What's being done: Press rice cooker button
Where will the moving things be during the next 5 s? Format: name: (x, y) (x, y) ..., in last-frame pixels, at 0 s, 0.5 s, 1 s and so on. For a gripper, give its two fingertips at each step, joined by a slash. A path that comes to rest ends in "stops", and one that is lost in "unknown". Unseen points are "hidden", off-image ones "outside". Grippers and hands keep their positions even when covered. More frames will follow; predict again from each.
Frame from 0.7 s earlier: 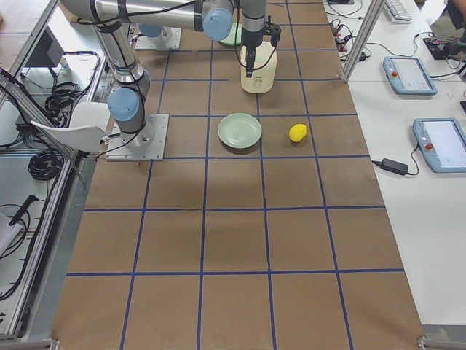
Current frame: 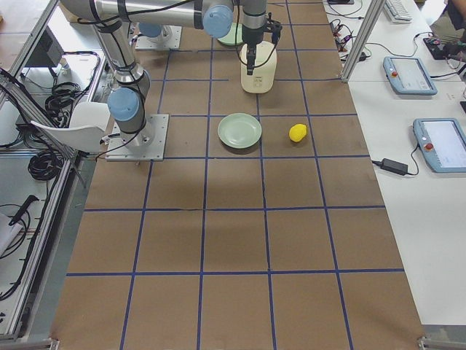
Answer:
robot gripper: (249, 74)/(250, 74) (252, 64)/(253, 64) (255, 54)/(256, 54) (258, 50)/(260, 50) (262, 52)/(264, 52) (263, 56)/(264, 56) (262, 59)/(263, 59) (261, 60)/(262, 60) (261, 56)/(263, 56) stops

